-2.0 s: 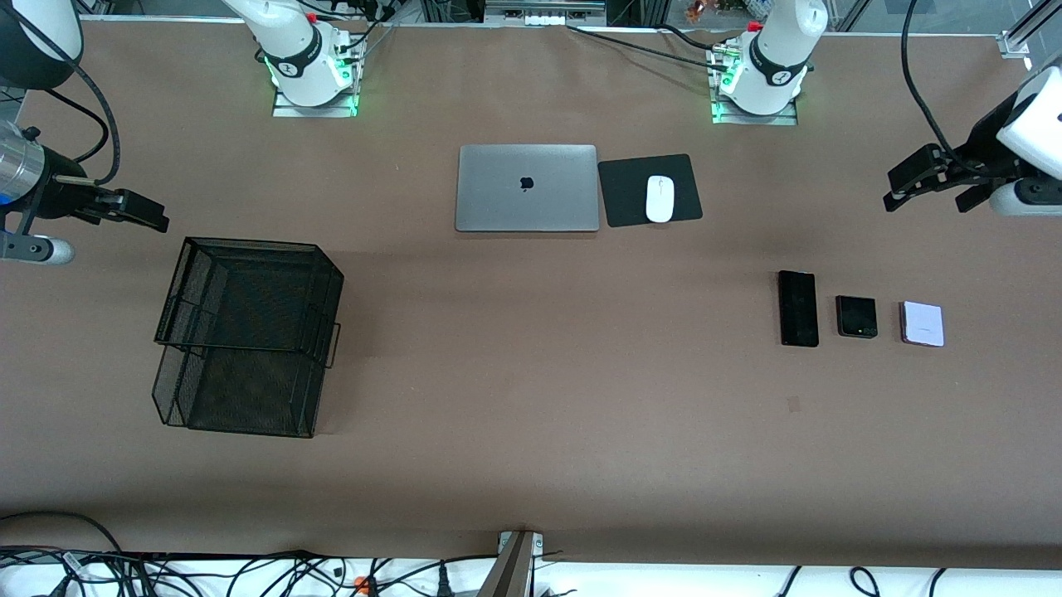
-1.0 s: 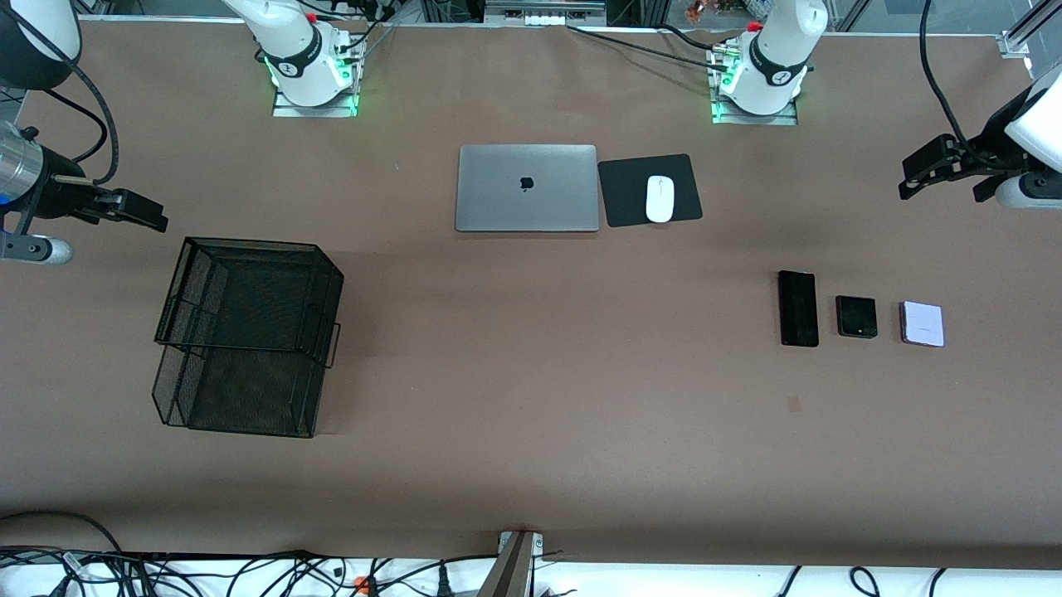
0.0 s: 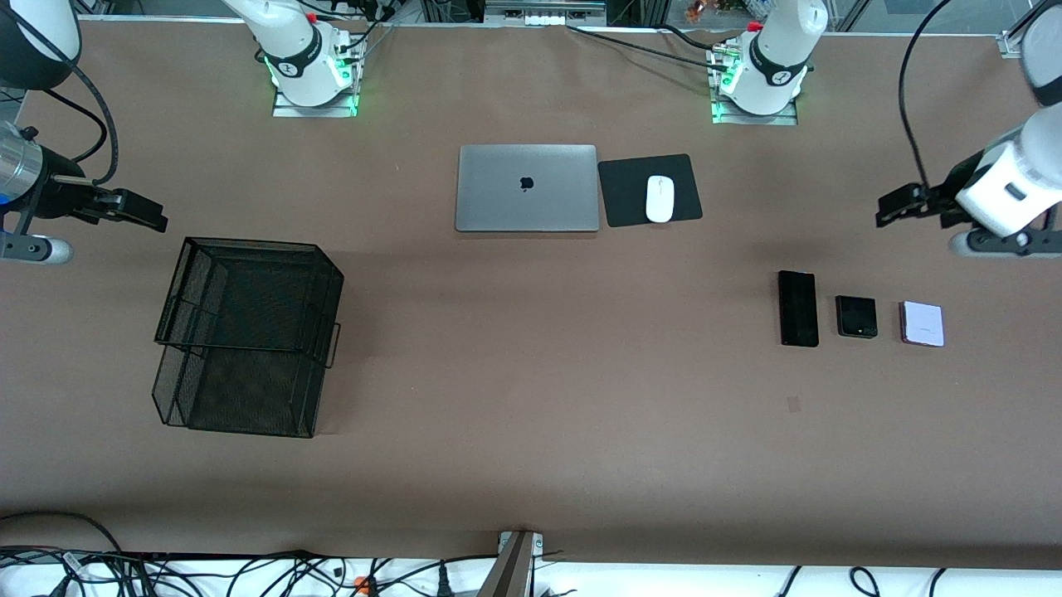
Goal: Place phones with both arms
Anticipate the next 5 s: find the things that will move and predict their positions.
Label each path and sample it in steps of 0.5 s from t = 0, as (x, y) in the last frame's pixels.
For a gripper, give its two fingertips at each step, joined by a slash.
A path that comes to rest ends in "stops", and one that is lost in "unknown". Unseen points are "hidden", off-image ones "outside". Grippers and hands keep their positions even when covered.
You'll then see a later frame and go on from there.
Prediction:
long black smartphone: (798, 308) (798, 308) (798, 308) (798, 308) (798, 308) (798, 308) (797, 309) (789, 313) (780, 315) (766, 313) hidden
robot's left gripper: (879, 221)/(938, 222) (832, 264)/(883, 265) (804, 296)/(851, 300) (788, 310)/(832, 315) (778, 312)/(821, 317) (777, 313)/(815, 318) (779, 314)/(815, 318) (783, 319)/(819, 322) (753, 323)/(789, 324) (747, 322)/(783, 321) (717, 317)/(753, 314)

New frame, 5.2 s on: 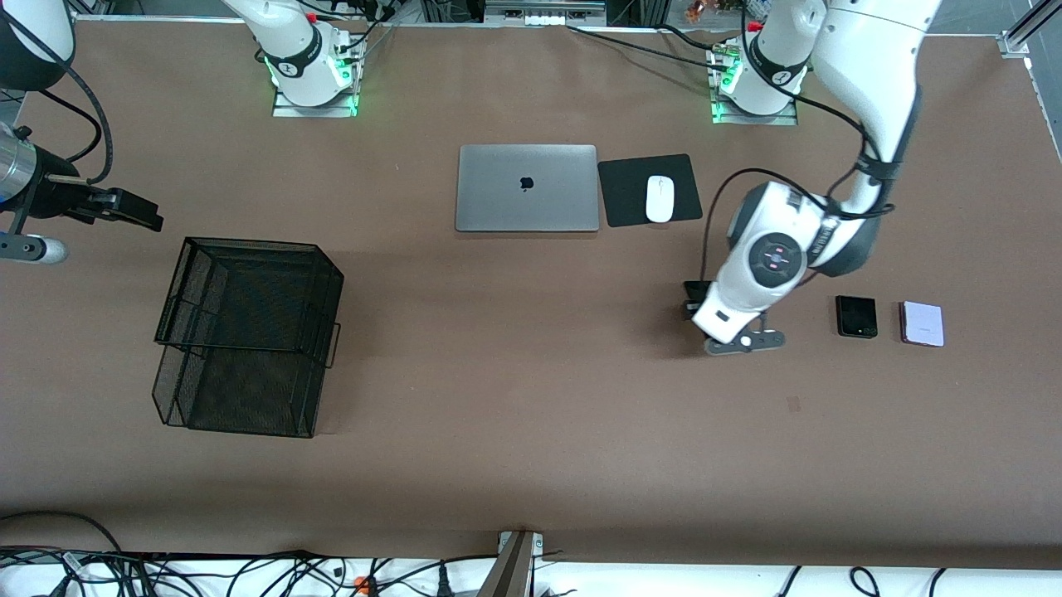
robot's left gripper: (695, 316)/(732, 312) (613, 312)/(648, 303) (554, 298)/(589, 288) (512, 302)/(546, 291) (490, 312)/(524, 303) (490, 309)/(525, 304) (489, 311)/(531, 304) (572, 307)/(618, 305) (684, 306)/(732, 313) (793, 298)/(842, 311) (833, 314)/(879, 324)
robot's right gripper: (96, 219)/(157, 226) (96, 218)/(157, 225) (96, 215)/(157, 222) (96, 215)/(157, 222) (96, 215)/(156, 222) (96, 215)/(156, 222) (96, 215)/(156, 222) (95, 199)/(155, 207) (190, 195)/(250, 194) (386, 238)/(438, 230) (461, 273)/(505, 265)

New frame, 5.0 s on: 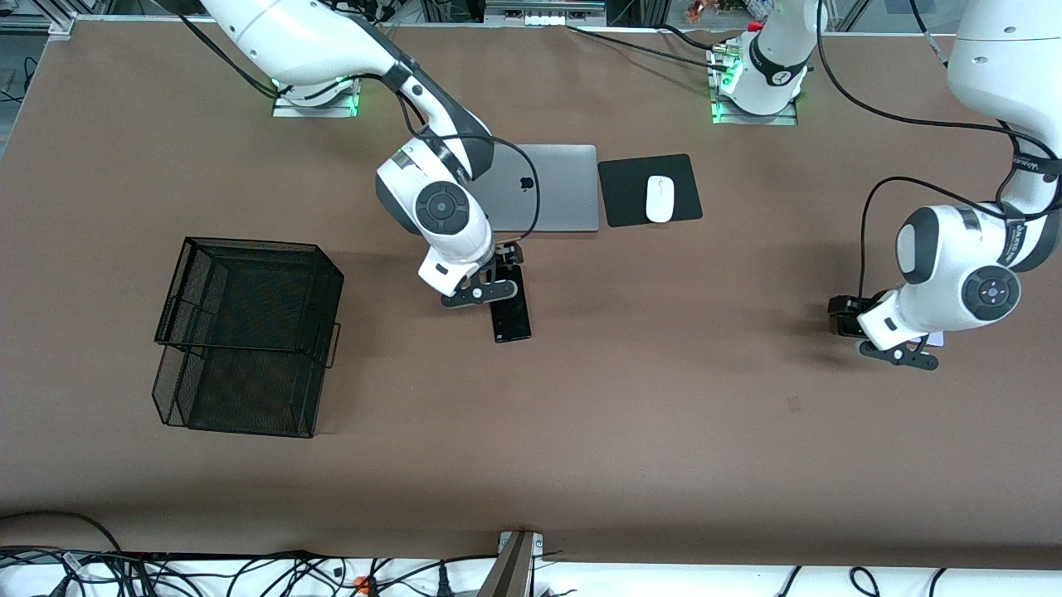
long black smartphone: (508, 303) (508, 303) (508, 303) (506, 305) (496, 309) (413, 319) (283, 314) (198, 293) (197, 292) (204, 298) (210, 298)
black folded flip phone: (856, 317) (856, 317) (856, 317) (856, 317) (856, 317) (856, 317) (856, 317) (850, 320) (777, 324) hidden hidden
robot's left gripper: (834, 313)/(880, 323) (851, 306)/(896, 313) (842, 310)/(886, 315) (844, 316)/(887, 319) (840, 319)/(882, 322) (836, 320)/(877, 322) (839, 322)/(873, 323) (836, 320)/(871, 321) (757, 336)/(793, 333) (654, 325)/(692, 320) (565, 308)/(602, 306)
robot's right gripper: (462, 273)/(506, 266) (473, 293)/(514, 285) (480, 296)/(521, 289) (482, 299)/(522, 292) (481, 303)/(515, 297) (406, 310)/(446, 311) (243, 296)/(289, 296) (176, 267)/(220, 269) (190, 275)/(229, 279) (195, 286)/(233, 290) (190, 289)/(232, 294)

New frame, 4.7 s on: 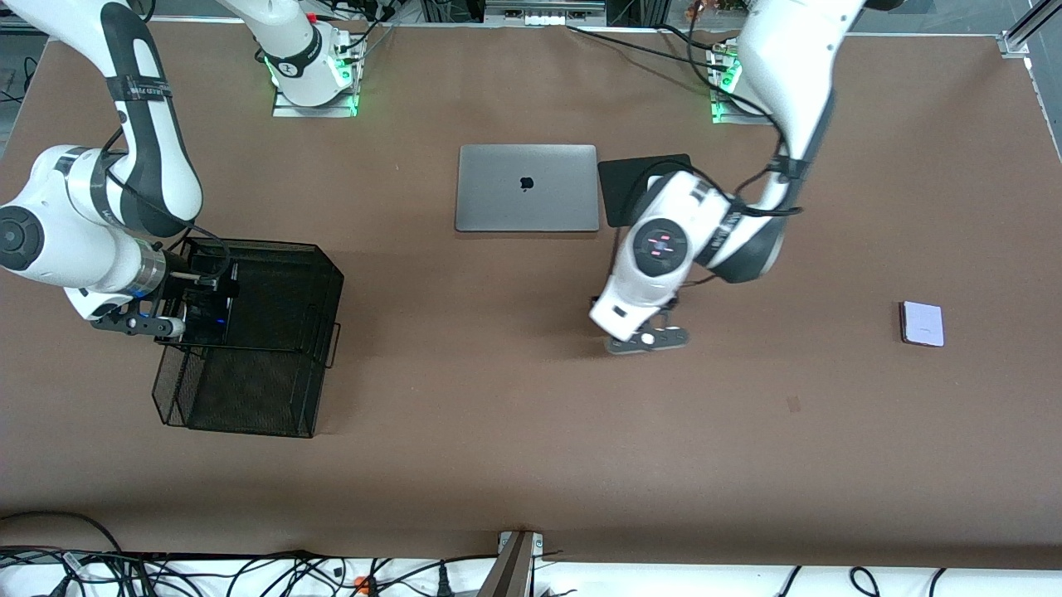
robot's left gripper: (606, 315)/(644, 310) (537, 307)/(573, 307) (512, 311)/(547, 309) (504, 314)/(546, 309) (578, 327)/(624, 319) (711, 332)/(761, 331) (850, 330)/(901, 336) (903, 317)/(951, 330) (914, 308)/(960, 324) (912, 318)/(957, 330) (909, 323)/(953, 332)
robot's right gripper: (195, 287)/(233, 292) (185, 291)/(231, 297) (184, 294)/(232, 299) (205, 298)/(253, 300) (258, 291)/(309, 291) (421, 288)/(470, 285) (492, 296)/(536, 294) (504, 305)/(546, 302) stops

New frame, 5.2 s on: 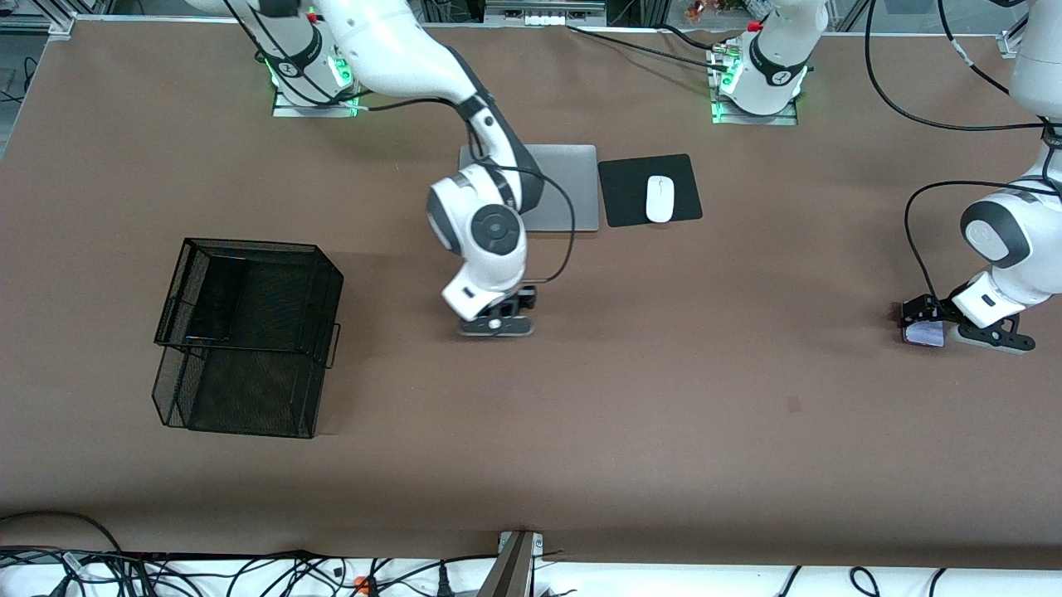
black folded flip phone: (504, 312) (360, 308) (276, 306) (259, 309) (261, 304) stops
lavender folded flip phone: (923, 323) (923, 324) (919, 328) (891, 339) (811, 350) (713, 337) (662, 325) hidden hidden hidden hidden
robot's left gripper: (906, 324)/(950, 333) (901, 328)/(942, 336) (903, 333)/(939, 336) (882, 350)/(917, 351) (793, 363)/(829, 358) (691, 347)/(727, 338) (610, 330)/(648, 319) (542, 325)/(578, 315) (516, 324)/(553, 320) (507, 314)/(543, 314) (530, 334)/(574, 330)
robot's right gripper: (474, 309)/(510, 310) (321, 298)/(365, 302) (245, 289)/(288, 294) (247, 295)/(286, 300) (248, 290)/(287, 296) (244, 288)/(290, 296) (245, 295)/(293, 302) (247, 289)/(296, 294) stops

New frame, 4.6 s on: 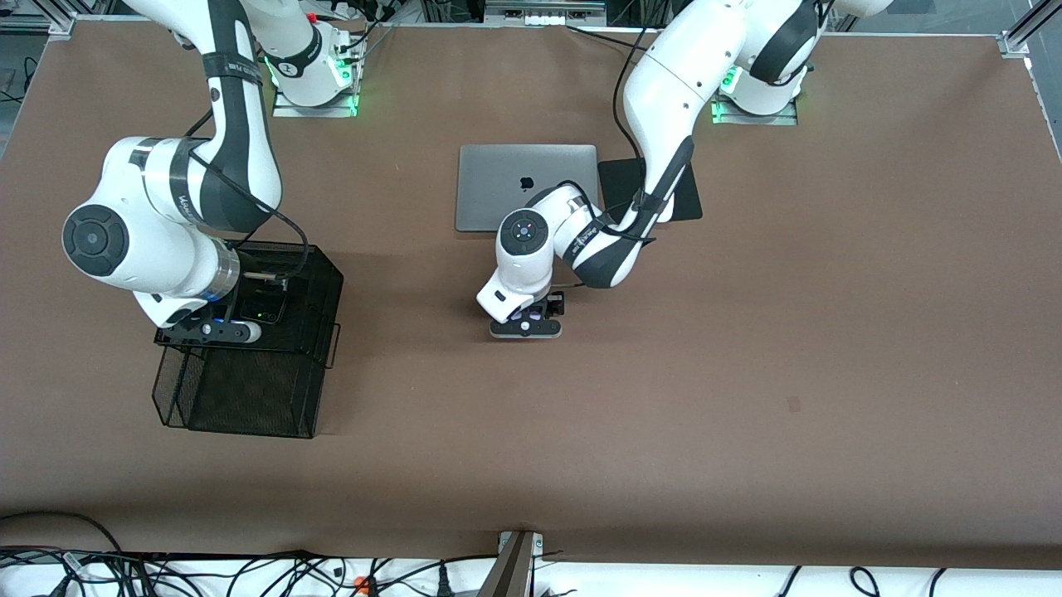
lavender folded flip phone: hidden (531, 308) (531, 308) (531, 308) (531, 308) (531, 308) (532, 308) (499, 314) (375, 335) (301, 354) (249, 373)
robot's left gripper: (507, 315)/(545, 315) (547, 339)/(593, 334) (641, 344)/(690, 339) (787, 331)/(840, 331) (878, 306)/(937, 305) (892, 242)/(954, 243) (877, 211)/(943, 216) (868, 207)/(932, 211) (884, 203)/(949, 205) stops
robot's right gripper: (251, 287)/(301, 291) (254, 287)/(304, 292) (385, 280)/(435, 286) (498, 301)/(543, 301) (507, 304)/(550, 297) (510, 313)/(551, 302) (514, 313)/(552, 302) (501, 313)/(537, 304) (370, 323)/(416, 315) (248, 360)/(295, 350) (212, 378)/(259, 369)

